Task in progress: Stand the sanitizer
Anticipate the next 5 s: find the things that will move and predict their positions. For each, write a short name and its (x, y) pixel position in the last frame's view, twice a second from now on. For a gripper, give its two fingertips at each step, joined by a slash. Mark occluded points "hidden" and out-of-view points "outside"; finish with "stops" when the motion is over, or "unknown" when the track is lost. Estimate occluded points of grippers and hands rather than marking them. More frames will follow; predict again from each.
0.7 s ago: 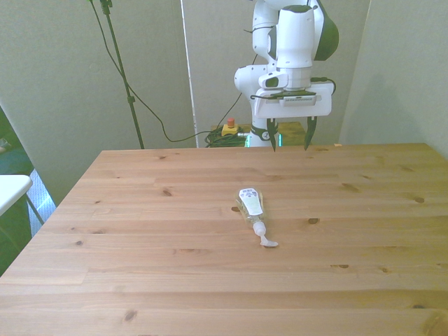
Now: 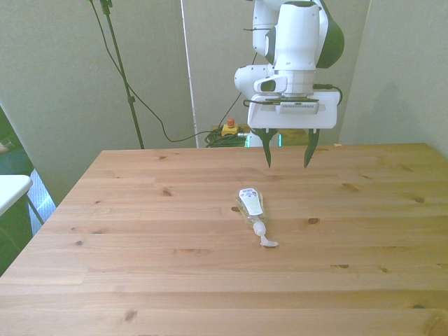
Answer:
clear sanitizer pump bottle: (254, 213) (254, 213) (254, 213) (254, 213) (252, 215) (254, 215) (270, 214) (267, 205) (244, 205) (234, 212) (236, 217)
robot gripper: (270, 168)/(305, 168) (255, 205)/(294, 208) (246, 227)/(286, 231) (240, 243)/(279, 248) (242, 243)/(270, 247) (249, 244)/(262, 245) (257, 235)/(265, 237) (251, 202)/(259, 204) (229, 179)/(238, 184) (220, 182)/(230, 189) (223, 188)/(235, 198)

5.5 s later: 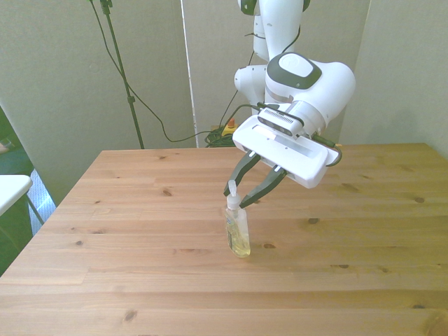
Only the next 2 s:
robot gripper: (225, 195)/(241, 207) (234, 189)/(261, 203) (243, 181)/(281, 195) (256, 172)/(292, 179) (269, 164)/(303, 162)

